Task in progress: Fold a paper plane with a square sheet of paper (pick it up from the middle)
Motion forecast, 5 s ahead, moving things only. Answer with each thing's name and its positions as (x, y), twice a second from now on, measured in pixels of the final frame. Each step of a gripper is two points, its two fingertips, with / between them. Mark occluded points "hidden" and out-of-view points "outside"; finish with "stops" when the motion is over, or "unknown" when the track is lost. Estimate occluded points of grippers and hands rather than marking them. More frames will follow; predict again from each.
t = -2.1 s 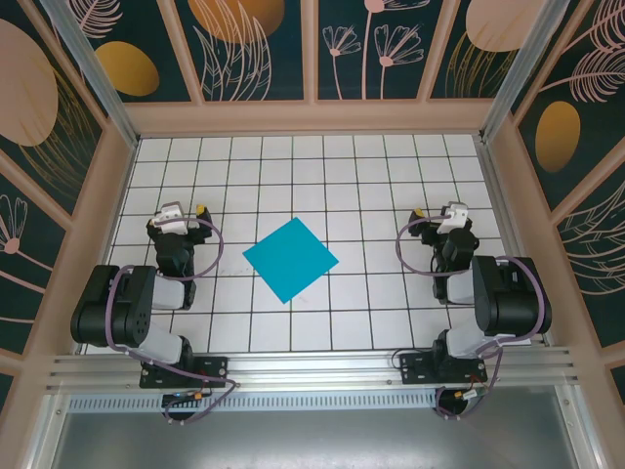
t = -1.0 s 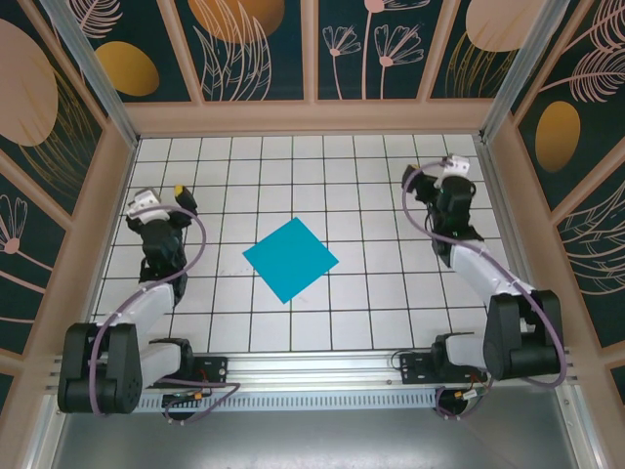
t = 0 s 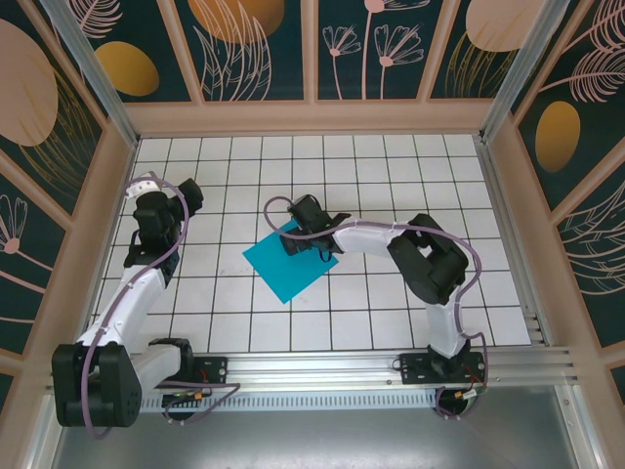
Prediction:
teal paper sheet: (291, 260) (305, 249) (320, 238) (334, 228) (334, 228) (334, 228) (332, 228) (309, 228) (305, 227) (317, 231) (322, 232)
robot's left gripper: (155, 201)/(186, 183) (157, 202)/(188, 184) (157, 201)/(188, 184) (159, 201)/(190, 185) (160, 202)/(190, 185) (160, 202)/(191, 185) (161, 203)/(192, 187) (197, 205)/(221, 191) (240, 220)/(259, 208) (248, 220)/(266, 208) (266, 216)/(281, 207)
robot's right gripper: (290, 240)/(318, 227) (300, 236)/(327, 223) (335, 216)/(364, 208) (320, 217)/(351, 214) (320, 227)/(350, 221) (326, 227)/(349, 221) (329, 225)/(345, 221) (309, 228)/(317, 229) (307, 222)/(316, 225) (323, 226)/(341, 229) (331, 228)/(342, 230)

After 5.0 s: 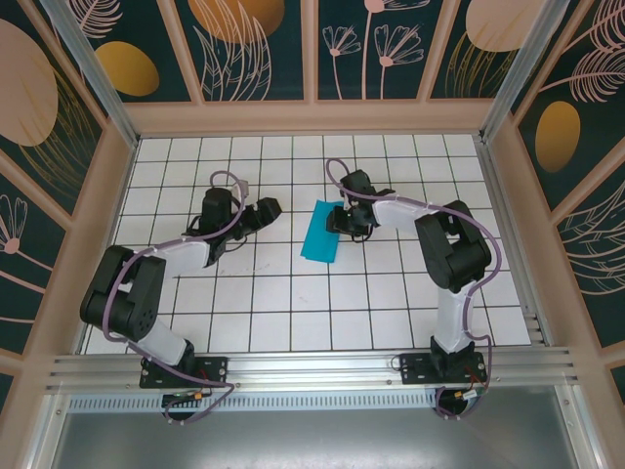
robot's left gripper: (266, 216)/(280, 207) (295, 218)/(304, 214) (305, 220)/(312, 217) (300, 216)/(307, 213) (302, 217)/(309, 214) (301, 218)/(308, 215) (311, 217)/(315, 216) (321, 223)/(323, 222) (319, 228)/(321, 227) stops

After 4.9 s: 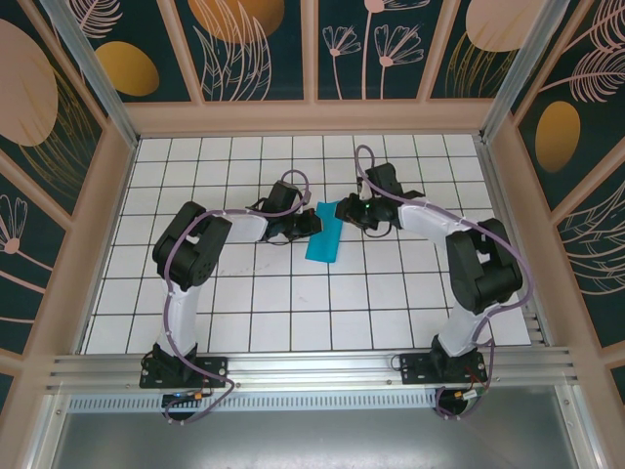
robot's right gripper: (337, 215)/(344, 218) (333, 230)/(333, 230) (330, 228)/(330, 228) (333, 231)/(333, 231) (352, 230)/(352, 230) (333, 225)/(334, 225) (347, 218)/(348, 218) (331, 216)/(331, 216) (350, 207)/(351, 207) (335, 206)/(335, 206) (339, 207)/(339, 207)

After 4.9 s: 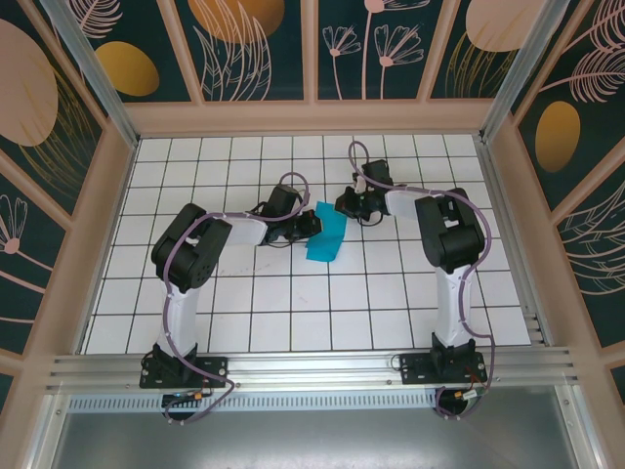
teal paper sheet: (327, 231) (327, 231) (327, 232) (327, 232) (327, 232) (327, 233) (325, 233) (324, 233) (311, 238) (305, 239) (311, 237)
robot's left gripper: (318, 229)/(319, 229) (318, 229)/(319, 229) (318, 229)/(319, 229) (318, 229)/(319, 229) (318, 229)/(319, 229) (318, 229)/(319, 229) (318, 229)/(319, 228) (318, 228)/(318, 228) (281, 219)/(293, 215) (248, 227)/(277, 216) (275, 223)/(293, 217)
robot's right gripper: (337, 208)/(337, 208) (351, 206)/(351, 206) (330, 243)/(330, 243) (335, 258)/(336, 258) (328, 235)/(328, 235) (332, 252)/(332, 252) (337, 256)/(337, 256) (334, 241)/(335, 241) (315, 251)/(316, 251) (313, 227)/(314, 228) (327, 225)/(327, 225)

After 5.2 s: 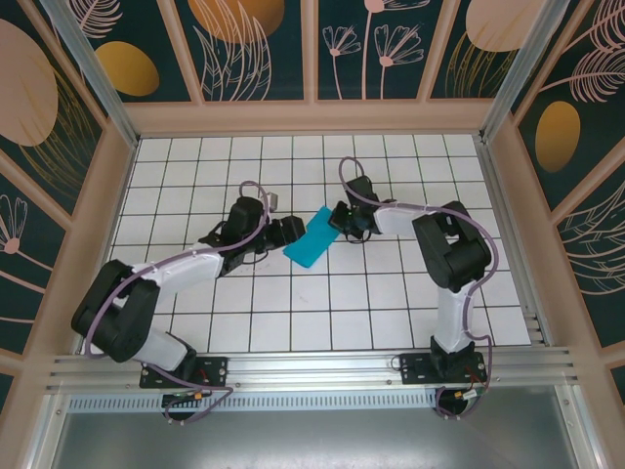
robot's left gripper: (290, 232)/(304, 227) (320, 245)/(323, 244) (324, 247)/(324, 247) (326, 251)/(326, 251) (323, 254)/(323, 254) (323, 254)/(323, 254) (322, 254)/(322, 254) (321, 255)/(321, 255) (320, 255)/(321, 255) (320, 255)/(321, 255) (323, 249)/(324, 249)
robot's right gripper: (334, 224)/(334, 224) (334, 231)/(335, 231) (331, 245)/(331, 245) (331, 249)/(331, 249) (329, 247)/(330, 247) (327, 246)/(328, 246) (328, 246)/(328, 246) (338, 232)/(338, 233) (355, 217)/(356, 217) (345, 221)/(345, 222) (336, 229)/(336, 229)

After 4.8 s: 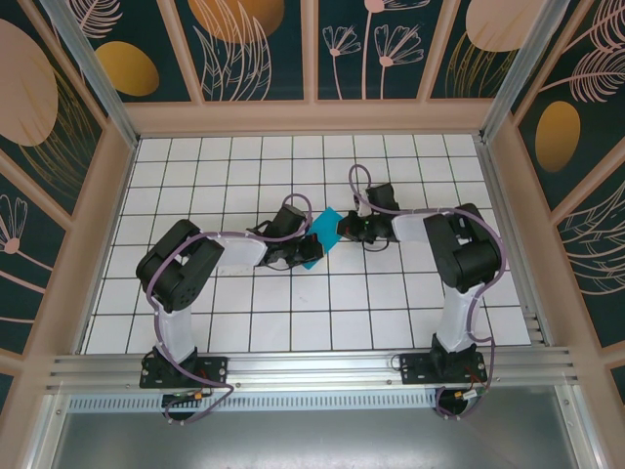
robot's left gripper: (321, 254)/(321, 254) (332, 232)/(332, 232) (329, 238)/(329, 238) (330, 243)/(330, 243) (323, 252)/(324, 252) (319, 260)/(319, 260) (310, 267)/(311, 267) (270, 234)/(281, 229) (259, 244)/(273, 236) (262, 246)/(275, 239) (277, 250)/(290, 243)
robot's right gripper: (337, 231)/(337, 231) (335, 227)/(335, 227) (335, 227)/(335, 227) (335, 227)/(335, 227) (335, 227)/(335, 227) (335, 227)/(335, 227) (335, 226)/(335, 226) (320, 218)/(324, 218) (299, 231)/(303, 232) (305, 243)/(311, 243) (325, 211)/(336, 213)

